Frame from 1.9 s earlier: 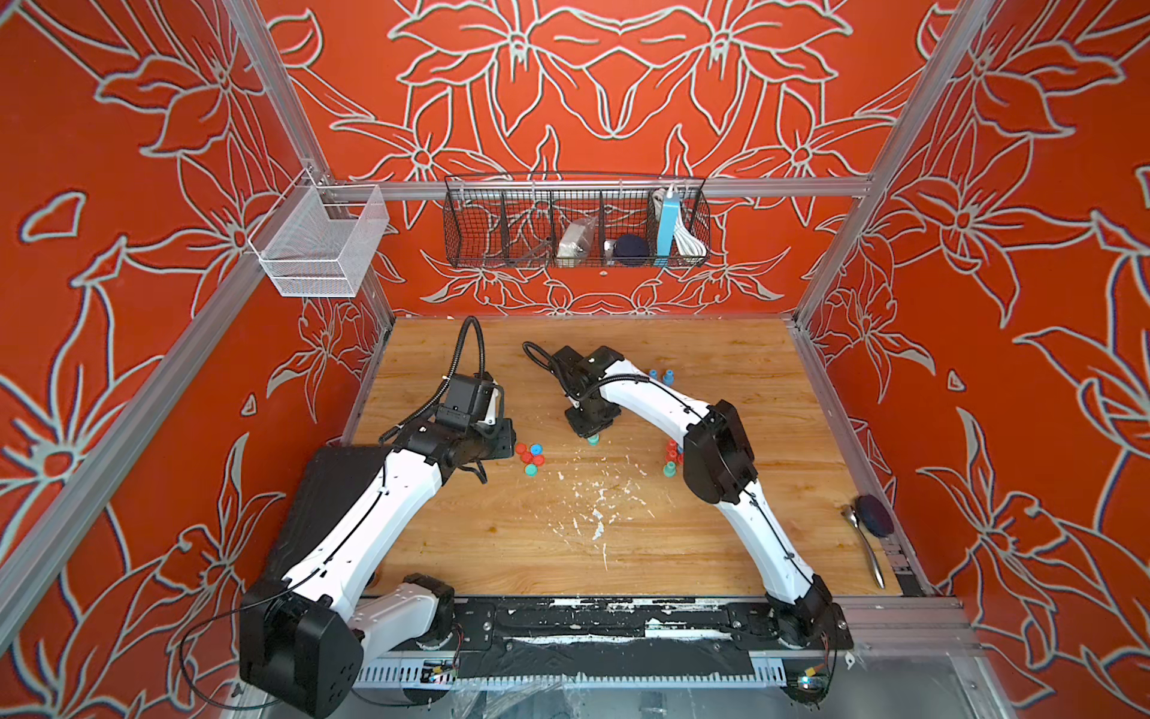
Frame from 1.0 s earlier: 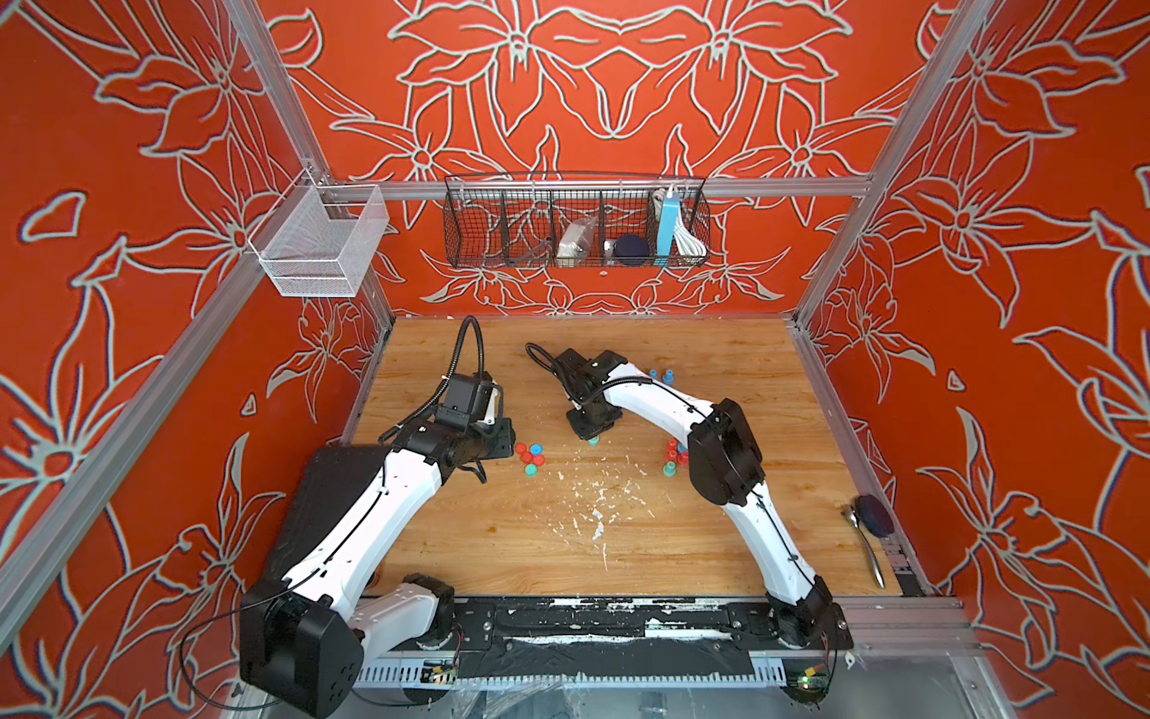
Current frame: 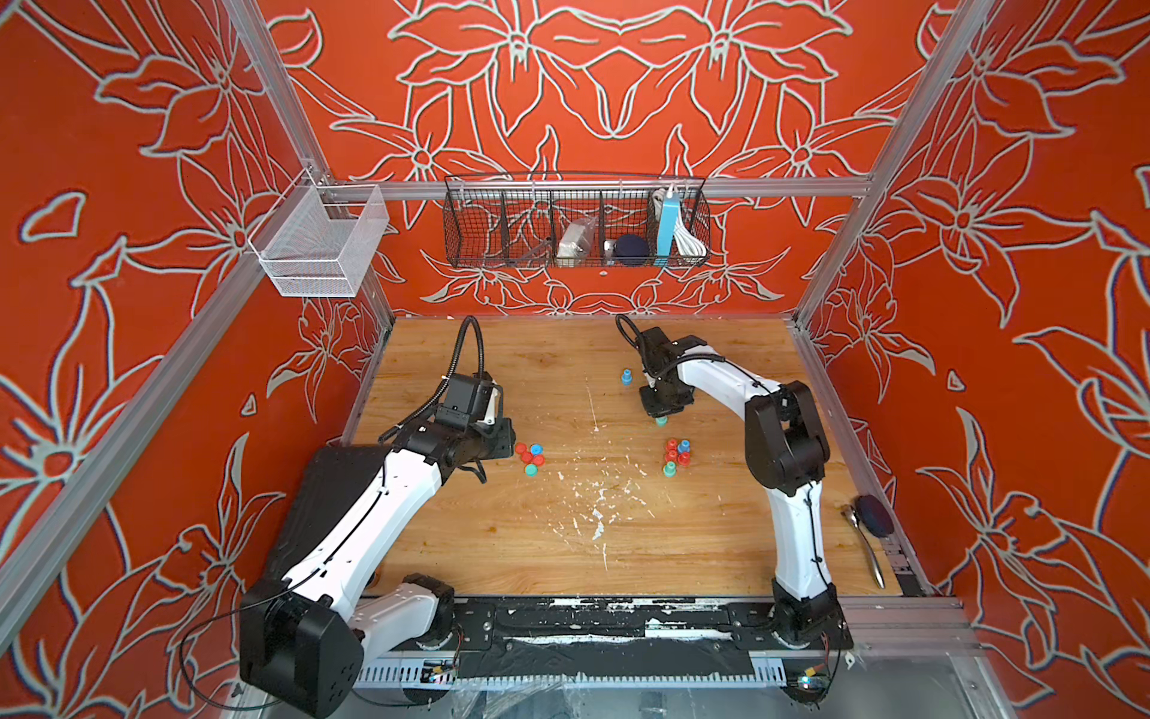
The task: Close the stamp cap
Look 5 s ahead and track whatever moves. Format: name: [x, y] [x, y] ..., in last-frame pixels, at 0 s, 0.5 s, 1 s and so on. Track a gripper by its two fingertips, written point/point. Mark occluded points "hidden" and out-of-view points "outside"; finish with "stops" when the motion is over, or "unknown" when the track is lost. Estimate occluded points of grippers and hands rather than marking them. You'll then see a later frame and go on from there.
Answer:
green stamp: [661, 419] [677, 400] [690, 383] [688, 377] stops
left gripper: [509, 451]/[509, 439] [509, 451]/[509, 439] [508, 451]/[508, 439] [507, 451]/[507, 439] [507, 451]/[507, 439] [507, 451]/[507, 439] [511, 452]/[511, 439] [518, 453]/[519, 440] [529, 456]/[533, 443] stops
right gripper: [658, 417]/[665, 413] [674, 397]/[682, 394] [686, 379]/[695, 378] [684, 372]/[693, 372] [683, 371]/[692, 371] [681, 372]/[693, 372] [704, 404]/[712, 400] [742, 458]/[743, 446] [748, 476]/[748, 462] stops

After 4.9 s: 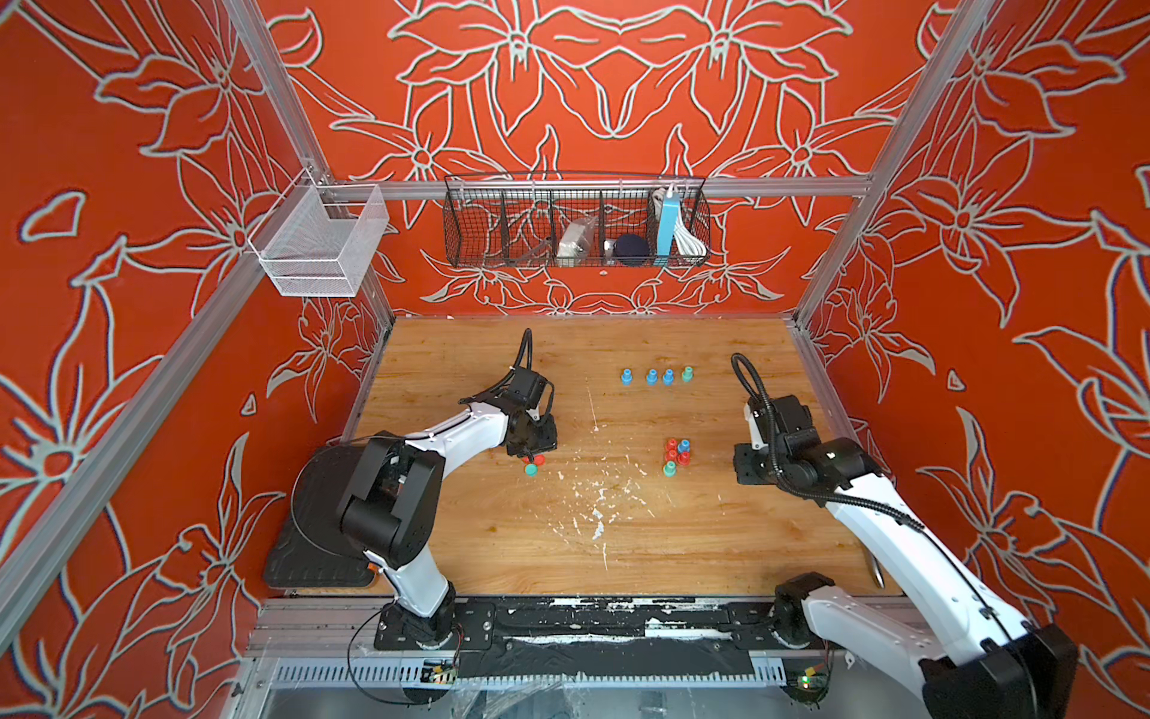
left gripper: [535, 455]/[541, 444] [535, 455]/[539, 446] [537, 453]/[541, 444] [559, 453]/[562, 444] [584, 450]/[588, 441] [571, 453]/[575, 443] [539, 460]/[541, 448] [515, 465]/[517, 452] stops
right gripper: [742, 480]/[742, 466] [742, 480]/[742, 466] [742, 480]/[742, 466] [742, 480]/[742, 466] [742, 480]/[742, 466] [739, 479]/[738, 465] [733, 479]/[732, 464] [723, 465]/[721, 451] [701, 444]/[702, 431] [687, 444]/[693, 436] [682, 446]/[690, 440]

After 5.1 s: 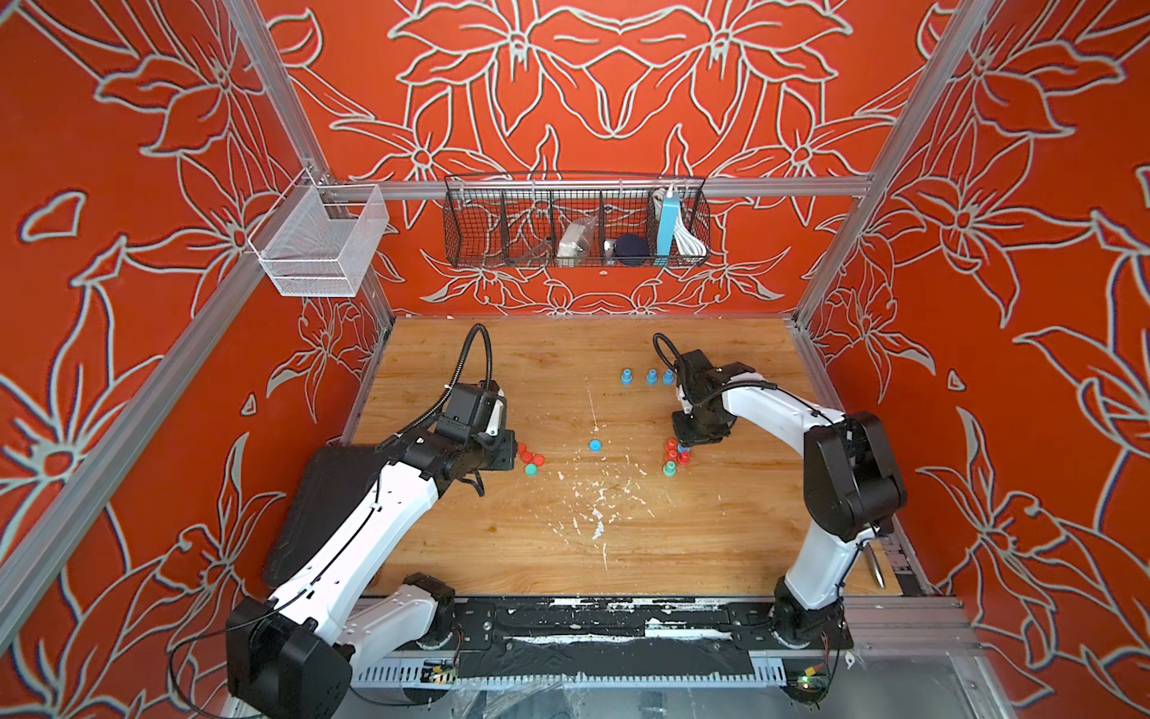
blue stamp cap: [685, 444] hidden hidden [685, 426] [667, 429] [637, 434] [607, 438] [595, 441] stops
right gripper: [681, 446]/[690, 440] [681, 446]/[688, 440] [681, 446]/[688, 441] [681, 434]/[688, 430] [663, 429]/[670, 426] [633, 435]/[640, 431] [603, 440]/[610, 436] [591, 443]/[598, 440] stops

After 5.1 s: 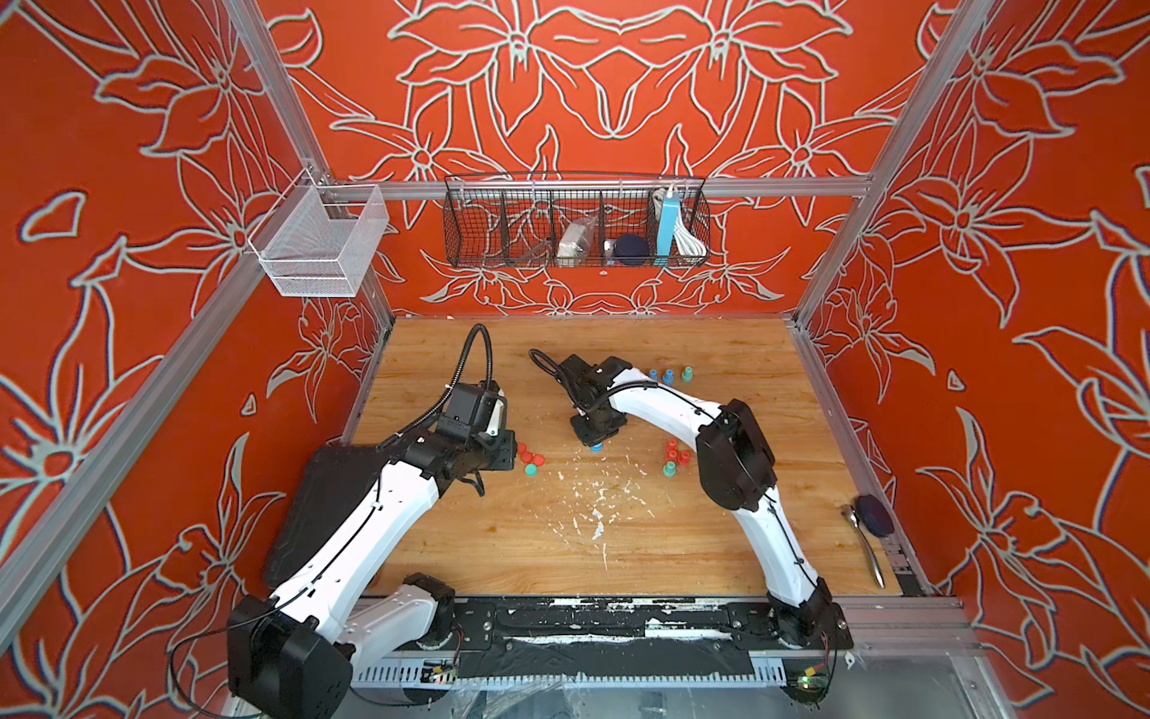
blue stamp: [597, 448] [598, 450] [598, 452] [598, 453] [598, 453] [598, 453] [598, 453] [599, 452] [600, 451] [609, 445] [657, 420]
right gripper: [593, 446]/[600, 442] [594, 448]/[601, 445] [594, 449]/[603, 446] [593, 449]/[604, 446] [593, 450]/[604, 446] [593, 451]/[604, 448] [594, 451]/[603, 448] [596, 450]/[603, 447] [597, 449]/[604, 446] [605, 444]/[612, 440] [654, 418]/[661, 415]

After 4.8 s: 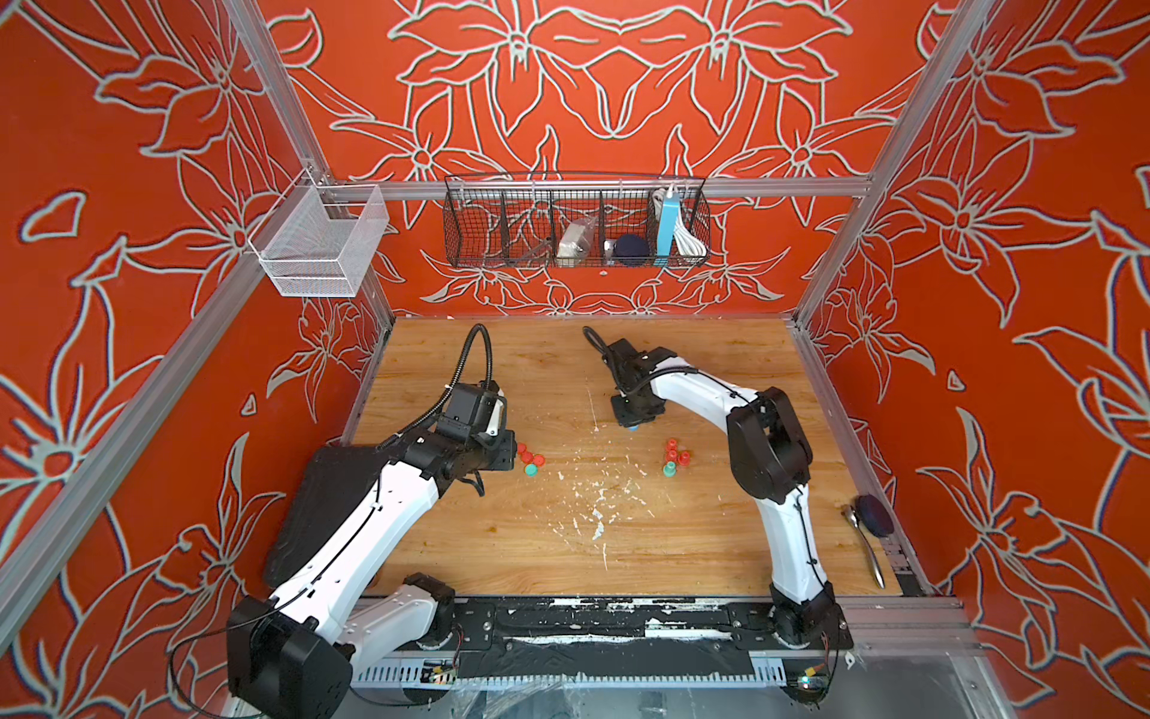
blue stamp: [634, 426] [692, 410] [706, 388] [706, 378] [699, 374] [703, 374] [707, 375] [698, 383] [703, 388] [703, 388] hidden
blue stamp cap: hidden [692, 406] [706, 385] [706, 374] [702, 371] [706, 370] [709, 371] [695, 376] hidden hidden hidden
right gripper: [631, 426]/[638, 422] [688, 406]/[695, 404] [703, 385]/[712, 385] [703, 374]/[712, 374] [698, 369]/[707, 371] [702, 368]/[711, 370] [704, 370]/[713, 370] [694, 381]/[704, 378] [697, 388]/[708, 385] stops

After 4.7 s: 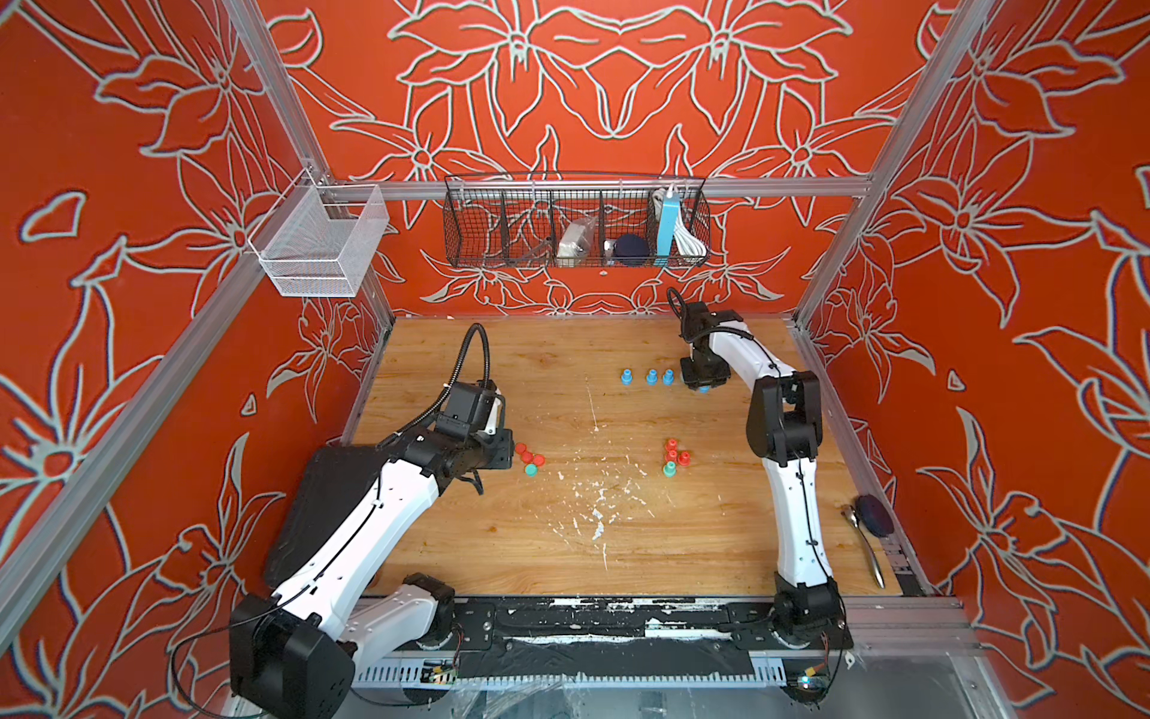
left gripper: [507, 466]/[509, 453] [514, 467]/[516, 455] [521, 469]/[524, 457] [528, 471]/[532, 458] [526, 469]/[530, 456] [523, 467]/[528, 455] stops
right gripper: [695, 386]/[710, 385] [697, 401]/[707, 395] [698, 415]/[704, 406] [699, 430]/[701, 417] [689, 433]/[694, 423] [680, 437]/[687, 429] [671, 441]/[681, 434] stops

